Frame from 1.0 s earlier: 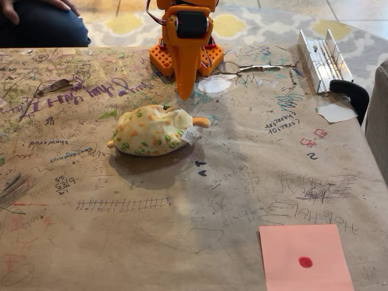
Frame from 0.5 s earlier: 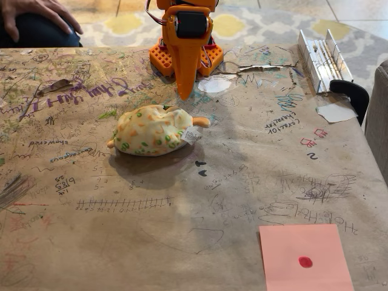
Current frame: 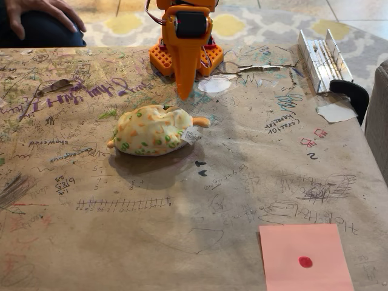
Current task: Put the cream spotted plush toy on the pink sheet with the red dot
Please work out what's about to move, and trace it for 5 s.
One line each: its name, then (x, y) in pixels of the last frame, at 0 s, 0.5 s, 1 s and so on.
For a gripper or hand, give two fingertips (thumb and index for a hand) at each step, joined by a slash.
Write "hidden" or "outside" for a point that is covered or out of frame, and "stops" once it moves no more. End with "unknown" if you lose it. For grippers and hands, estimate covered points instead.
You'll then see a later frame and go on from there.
cream spotted plush toy: (154, 130) (154, 130) (154, 130) (154, 131) (152, 131) (154, 118) (190, 32) hidden hidden hidden (271, 144)
orange robot gripper: (184, 99)/(184, 100) (175, 99)/(184, 99) (160, 104)/(184, 104) (148, 120)/(168, 139) (139, 127)/(155, 148) (149, 116)/(151, 126) (185, 29)/(186, 36) outside outside outside (255, 49)/(303, 0)
human hand: (22, 39)/(75, 32) (23, 40)/(77, 31) (24, 40)/(77, 32) (24, 39)/(77, 32) (23, 39)/(76, 33) (24, 39)/(76, 33) (26, 38)/(77, 33) (32, 34)/(82, 28) stops

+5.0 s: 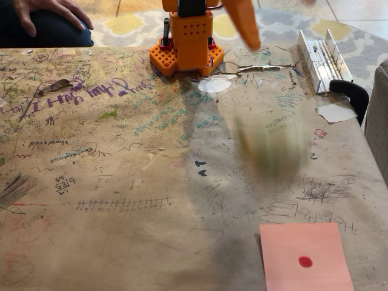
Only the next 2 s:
cream spotted plush toy: (271, 144) (285, 252) stops
orange robot gripper: (255, 49)/(303, 0) (224, 108)/(275, 85) (212, 105)/(242, 87) (199, 98)/(210, 92) (196, 98)/(198, 98)
human hand: (33, 35)/(83, 29) (33, 35)/(82, 29) (35, 36)/(84, 30) (36, 40)/(85, 34) (35, 47)/(84, 43)

